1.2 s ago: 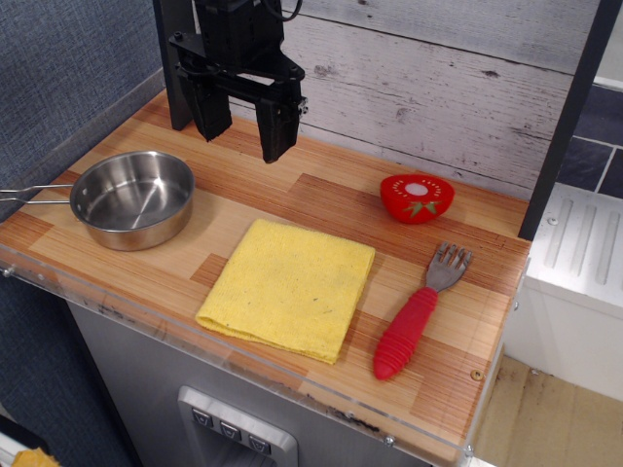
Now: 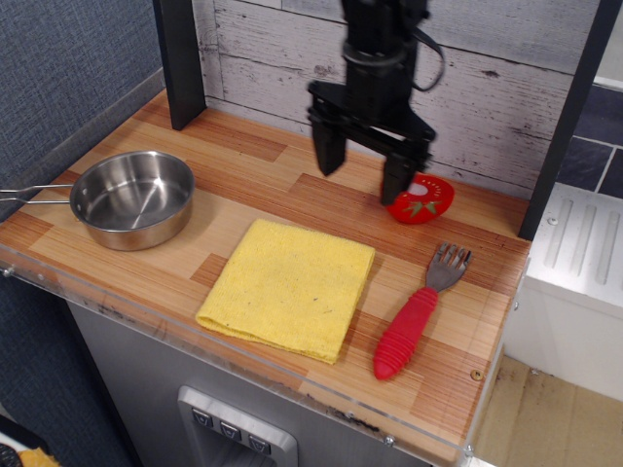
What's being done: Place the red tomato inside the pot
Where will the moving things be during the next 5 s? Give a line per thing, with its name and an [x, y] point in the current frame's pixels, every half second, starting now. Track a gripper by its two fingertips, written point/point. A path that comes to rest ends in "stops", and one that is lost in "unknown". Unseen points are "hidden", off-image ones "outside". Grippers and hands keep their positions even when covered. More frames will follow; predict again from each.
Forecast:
red toy tomato half: [417, 198] [417, 198] [418, 199] [405, 206] [381, 216] [370, 193] [359, 171] [285, 133] [176, 107] [137, 135] [114, 170]
black robot gripper: [327, 174]/[388, 204] [354, 169]/[415, 194] [369, 175]/[430, 197] [365, 194]/[419, 215] [359, 211]/[403, 231] [353, 188]/[391, 205] [347, 166]/[380, 180] [277, 128]/[308, 141] [173, 103]/[202, 116] [137, 131]/[165, 143] [116, 164]/[143, 178]

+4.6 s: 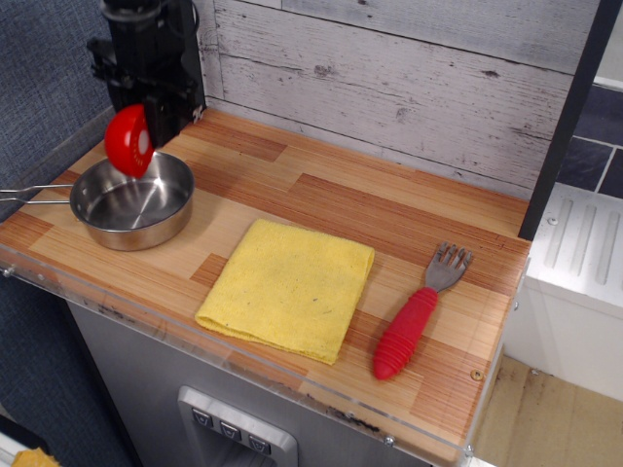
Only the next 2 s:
red toy tomato half: [129, 141] [114, 172] [117, 182] [119, 192] [122, 202]
black robot gripper: [129, 136]/[158, 149] [116, 160]/[146, 174] [119, 136]/[162, 152] [122, 112]/[178, 131] [125, 89]/[194, 109]

